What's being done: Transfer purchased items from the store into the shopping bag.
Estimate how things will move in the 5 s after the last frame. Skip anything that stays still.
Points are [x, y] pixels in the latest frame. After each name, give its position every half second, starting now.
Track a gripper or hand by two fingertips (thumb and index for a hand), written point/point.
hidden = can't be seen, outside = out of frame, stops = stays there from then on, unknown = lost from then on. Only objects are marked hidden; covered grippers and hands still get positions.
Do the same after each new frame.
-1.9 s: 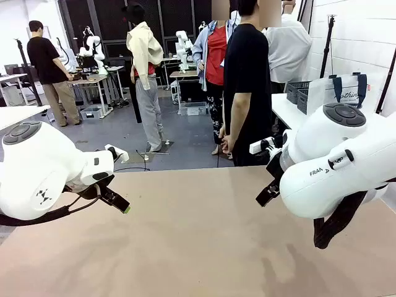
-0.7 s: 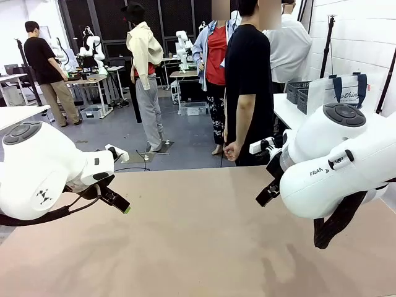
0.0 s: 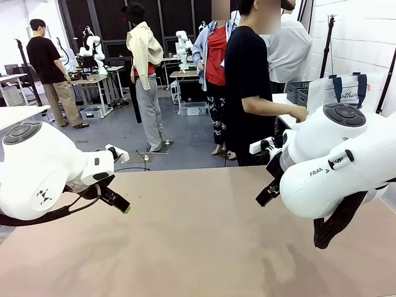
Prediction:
translucent shopping bag with navy handles: [337, 99] [335, 99] [327, 96] [311, 88] [296, 94] [252, 113] [224, 138] [210, 165] [204, 178] [200, 186] [199, 187]
hand on the left: [306, 113]/[301, 121] [311, 110]/[311, 116] [300, 104]/[306, 110] [285, 96]/[295, 100] [267, 97]/[275, 100] [235, 109]/[235, 121] [209, 123]/[211, 138] [197, 142]/[198, 160] [188, 152]/[190, 169] [181, 155]/[184, 172] [181, 148]/[184, 163]
hand on the right: outside [282, 115]/[279, 119] [286, 104]/[289, 108] [278, 93]/[286, 97] outside outside [233, 145]/[236, 168] [230, 152]/[235, 180] [223, 162]/[232, 192] [225, 161]/[238, 189] [245, 152]/[258, 168]
robot's left gripper: [127, 211]/[108, 199] [127, 211]/[108, 199] [127, 211]/[108, 199] [127, 211]/[108, 199] [127, 211]/[108, 199] [127, 211]/[108, 199] [127, 211]/[108, 199] [127, 211]/[108, 199] [127, 211]/[108, 199] [136, 210]/[117, 198] [134, 191]/[117, 183]
robot's right gripper: [280, 190]/[260, 204] [280, 190]/[260, 204] [280, 190]/[260, 204] [280, 190]/[260, 204] [280, 190]/[260, 204] [280, 190]/[260, 204] [280, 190]/[260, 204] [280, 190]/[260, 204] [280, 190]/[260, 204] [278, 188]/[258, 204] [276, 173]/[255, 186]

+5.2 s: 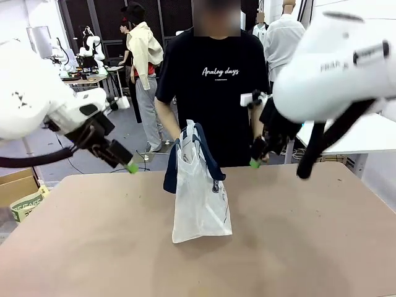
dark gray plastic basket: hidden [326, 101] [326, 101] [326, 101] [326, 101] [326, 101] [327, 101] [331, 98] [334, 115] [337, 132] [322, 166]
brown spiral notebook: hidden [324, 104] [324, 104] [324, 104] [324, 104] [324, 104] [325, 104] [329, 101] [329, 119] [329, 137] [315, 169]
hand on the left: [184, 144]/[185, 158] [184, 149]/[181, 160] [186, 151]/[183, 162] [201, 160]/[198, 170] [240, 169]/[236, 177] [285, 161]/[282, 170] [283, 162]/[278, 170] [279, 160]/[272, 167] [246, 163]/[240, 170] [212, 166]/[209, 174] outside
hand on the right: [258, 153]/[266, 161] [258, 159]/[263, 165] [258, 157]/[264, 163] [251, 142]/[256, 148] [262, 114]/[263, 122] [303, 93]/[301, 105] [306, 92]/[303, 104] [307, 88]/[305, 103] [306, 99]/[306, 110] [306, 110]/[308, 117] [294, 130]/[302, 140]
robot's left gripper: [135, 172]/[118, 167] [149, 148]/[132, 145] [155, 148]/[135, 148] [176, 124]/[153, 133] [181, 126]/[157, 134] [185, 133]/[162, 142] [185, 134]/[163, 145] [184, 129]/[162, 142] [182, 130]/[159, 143] [183, 136]/[161, 149] [184, 142]/[162, 155]
robot's right gripper: [275, 155]/[253, 166] [259, 133]/[237, 142] [259, 132]/[236, 140] [227, 121]/[201, 123] [223, 123]/[197, 125] [218, 135]/[191, 135] [217, 136]/[189, 134] [217, 129]/[189, 126] [217, 130]/[190, 127] [215, 135]/[188, 133] [217, 142]/[190, 142]

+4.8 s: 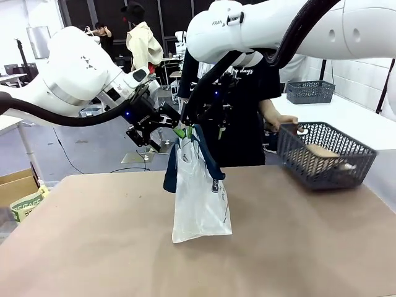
translucent shopping bag with navy handles: [199, 187] [200, 189] [198, 187] [197, 183] [196, 179] [195, 176] [195, 172] stops
dark gray plastic basket: [325, 155] [317, 183] [320, 187] stops
brown spiral notebook: [318, 158] [311, 185] [312, 189] [312, 190] [313, 190] [298, 154] [282, 119] [283, 110] [280, 111] [299, 138] [318, 164]
white tube with blue cap: [345, 166] [334, 199] [335, 205] [335, 205] [335, 205] [335, 205] [335, 205] [335, 205] [335, 205] hidden hidden
yellow utility knife: hidden [339, 202] [342, 208] [342, 209] [342, 209] [342, 209] [342, 209] [342, 209] [342, 209] hidden hidden
hand on the left: outside outside [250, 145]/[246, 152] [264, 146]/[264, 153] [278, 146]/[282, 153] [280, 141]/[284, 148] [282, 136]/[286, 144] [275, 131]/[278, 140] [276, 128]/[280, 135] [293, 152]/[288, 160] [310, 176]/[295, 185]
hand on the right: [296, 122]/[303, 131] [290, 143]/[300, 153] [291, 146]/[301, 157] [295, 135]/[301, 146] [299, 124]/[301, 134] [298, 119]/[297, 127] [296, 113]/[293, 119] [324, 165]/[337, 174] [314, 196]/[332, 198] [316, 189]/[332, 192] [318, 183]/[331, 185]
robot's left gripper: [183, 138]/[161, 151] [185, 149]/[164, 160] [183, 156]/[172, 161] [171, 161]/[171, 161] [162, 163]/[161, 163] [154, 164]/[154, 164] [147, 161]/[147, 161] stops
robot's right gripper: [217, 139]/[189, 138] [216, 143]/[190, 143] [212, 148]/[197, 148] [216, 151]/[215, 152] [234, 152]/[234, 152] [244, 147]/[243, 148] [250, 148]/[250, 148] stops

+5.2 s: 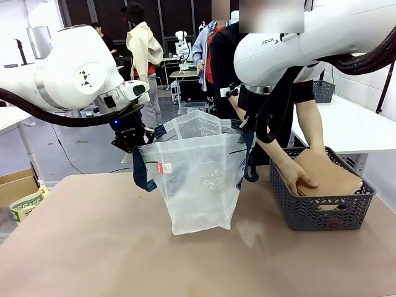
brown spiral notebook: [325, 174] [327, 171] [326, 170] [299, 148] [253, 111] [208, 78] [188, 77] [199, 111] [199, 147] [198, 181] [198, 192]
white tube with blue cap: hidden hidden hidden hidden hidden [299, 135] hidden hidden hidden hidden [215, 90]
small pink and white stationery item: hidden hidden hidden hidden hidden [297, 122] hidden hidden hidden hidden [223, 80]
black stapler: hidden hidden hidden hidden hidden [203, 81] [180, 76] [187, 118] [189, 156] hidden hidden
hand on the left: [317, 185]/[298, 195] [315, 181]/[302, 189] [313, 177]/[301, 185] [285, 151]/[278, 161] [240, 111]/[242, 124] [197, 71]/[203, 86] [178, 65]/[178, 80] [184, 104]/[184, 120] [188, 126]/[184, 140] [187, 138]/[179, 150] [191, 82]/[189, 96]
hand on the right: [319, 180]/[331, 183] [317, 173]/[330, 177] [316, 170]/[329, 174] [311, 156]/[322, 162] [303, 136]/[310, 146] [291, 120]/[293, 132] [274, 119]/[270, 131] [272, 118]/[269, 131] [273, 119]/[269, 131] [273, 114]/[271, 124] [221, 77]/[215, 84]

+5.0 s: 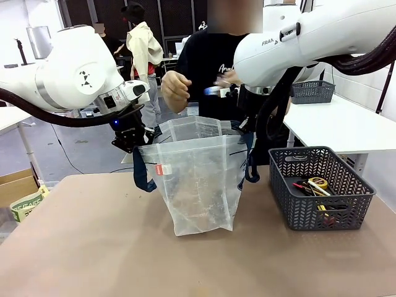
white tube with blue cap: [215, 90] [180, 141] hidden hidden hidden hidden hidden hidden hidden hidden hidden
small pink and white stationery item: [223, 80] [178, 127] hidden hidden hidden hidden hidden hidden hidden hidden hidden
yellow tape measure: [318, 184] [318, 184] [318, 184] hidden hidden hidden hidden hidden [316, 156] [320, 140] [308, 117]
yellow utility knife: [322, 207] [322, 207] [322, 207] [322, 207] [322, 207] [323, 207] [325, 206] [321, 181] [326, 164] [332, 147] [316, 121]
black-handled scissors: [311, 194] [311, 194] [311, 194] hidden hidden hidden hidden [315, 193] [311, 191] [310, 176] [260, 103]
bunch of pens and pencils: [312, 190] [312, 190] [312, 190] [313, 191] [313, 191] [313, 192] hidden [310, 187] hidden hidden [261, 114]
hand on the left: [191, 82]/[189, 96] [179, 93]/[180, 100] [184, 103]/[182, 112] [235, 137]/[230, 146] [286, 172]/[278, 180] [320, 195]/[312, 203] [328, 199]/[326, 209] [317, 183]/[310, 196] [311, 189]/[306, 199] [317, 174]/[313, 186] [267, 106]/[270, 118]
hand on the right: [221, 77]/[215, 84] [178, 118]/[186, 134] [179, 121]/[187, 129] [233, 146]/[242, 153] [287, 171]/[297, 176] [319, 185]/[329, 190] [318, 185]/[329, 189] [313, 173]/[326, 181] [313, 163]/[330, 165] [319, 144]/[333, 147] [310, 116]/[316, 124]

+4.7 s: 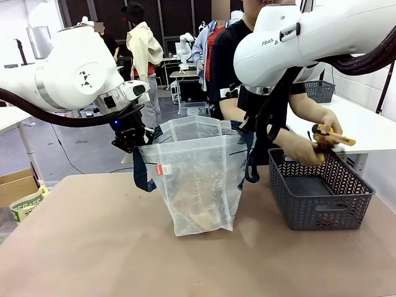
yellow tape measure: [322, 130] [300, 109] hidden hidden [203, 88] [191, 139] [184, 192] [198, 196] [209, 196] stops
yellow utility knife: [337, 137] [301, 111] hidden hidden [197, 101] [204, 153] [212, 204] [205, 202] [197, 201] stops
black-handled scissors: [313, 150] [225, 72] [195, 97] hidden hidden hidden hidden hidden hidden hidden hidden
bunch of pens and pencils: [311, 155] [227, 87] [193, 107] hidden hidden hidden hidden hidden hidden hidden hidden
hand on the left: [319, 148]/[319, 161] [232, 78]/[237, 90] [194, 105]/[193, 116] [200, 125]/[185, 139] [190, 101]/[186, 114] [187, 103]/[184, 113] [192, 114]/[185, 122] [242, 123]/[235, 131] [297, 145]/[291, 152] [325, 197]/[319, 205] [316, 194]/[311, 202]
hand on the right: [324, 133]/[337, 137] [300, 105]/[302, 115] [284, 103]/[281, 112] [279, 104]/[277, 112] [211, 91]/[216, 106] [190, 105]/[196, 121] [191, 92]/[190, 106] [246, 118]/[243, 128] [302, 176]/[307, 183] [320, 183]/[327, 189] [320, 187]/[329, 189]

